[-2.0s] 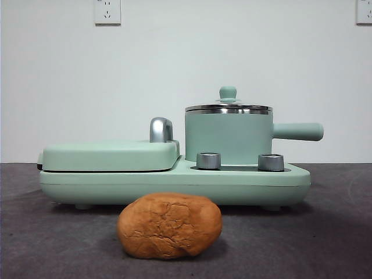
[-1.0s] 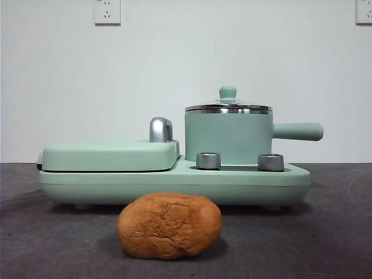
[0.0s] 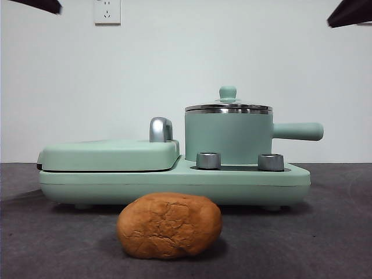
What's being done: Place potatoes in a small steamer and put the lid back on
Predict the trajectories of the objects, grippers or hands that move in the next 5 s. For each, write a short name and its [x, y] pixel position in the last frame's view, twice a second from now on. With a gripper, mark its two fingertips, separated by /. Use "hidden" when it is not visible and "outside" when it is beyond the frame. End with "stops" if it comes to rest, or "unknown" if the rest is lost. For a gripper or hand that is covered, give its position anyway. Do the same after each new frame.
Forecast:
glass lid with green knob: [228, 102] [228, 102] [228, 102] [228, 102] [228, 102] [228, 102] [228, 102] [228, 102] [228, 102] [228, 101] [224, 94]
left gripper: [59, 12]/[61, 8] [105, 31]/[108, 26] [114, 34]/[128, 24] [146, 32]/[160, 24] [182, 56]/[198, 50] [207, 68]/[224, 62] [218, 82]/[236, 76] [224, 93]/[239, 88] [226, 95]/[238, 91] [225, 94]/[237, 90] [222, 83]/[233, 79]
right gripper: [328, 22]/[331, 26] [306, 35]/[309, 39] [300, 42]/[310, 47] [306, 54]/[319, 58] [307, 54]/[319, 58] stops

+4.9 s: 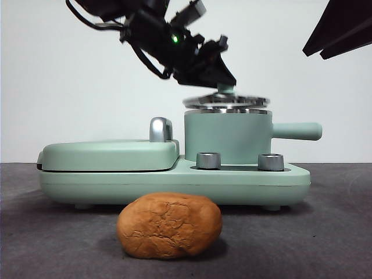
glass lid with green knob: [226, 98] [214, 77] [182, 55] [150, 43] [104, 43] [79, 32] [75, 29] [71, 32] [68, 34] stops
brown potato: [169, 226] [169, 226] [169, 226] [169, 226] [169, 226] [169, 226] [169, 226] [184, 187] [231, 62] [233, 53] [228, 92]
left gripper: [224, 88]/[235, 84] [213, 66]/[225, 61] [184, 41]/[195, 37] [155, 28]/[166, 24] [113, 28]/[124, 24] [91, 16]/[102, 12] [87, 13]/[98, 9] [83, 16]/[94, 12] [81, 18]/[91, 14] stops
right gripper: [305, 53]/[322, 58] [304, 53]/[322, 58] [300, 55]/[317, 60] [277, 57]/[292, 65] [237, 85]/[251, 93] [191, 147]/[210, 147] [173, 215]/[196, 205] [191, 188]/[218, 178] [232, 56]/[264, 56] [232, 49]/[259, 48] [226, 91]/[248, 89]

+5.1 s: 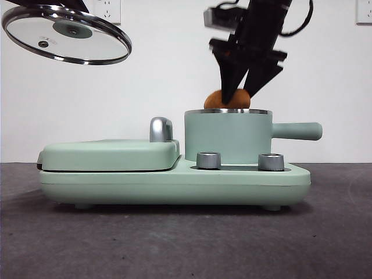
glass lid with green knob: [67, 34] [67, 34] [68, 33] [81, 25] [123, 29] [176, 59] [217, 74] [227, 91] [228, 100] stops
left gripper: [80, 18]/[90, 14] [80, 18]/[91, 14] [81, 17]/[91, 13] [89, 8]/[100, 3] [126, 13]/[137, 8] [175, 45]/[186, 40] [215, 63]/[226, 57] [224, 82]/[236, 76] [225, 93]/[237, 88] [226, 95]/[238, 90] [226, 95]/[238, 91]
right gripper: [225, 103]/[247, 100] [227, 125]/[244, 123] [225, 117]/[247, 117] [260, 38]/[291, 47] [308, 4]/[338, 10] outside outside outside outside outside outside

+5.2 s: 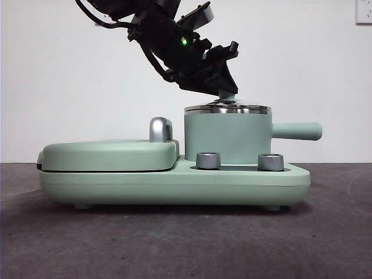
left gripper: [226, 95]/[238, 91] [217, 82]/[235, 78] [180, 70]/[199, 62] [131, 65]/[150, 54] [83, 60]/[105, 45] [62, 51]/[77, 41] [56, 44]/[60, 41] [50, 42]/[55, 40] outside outside outside

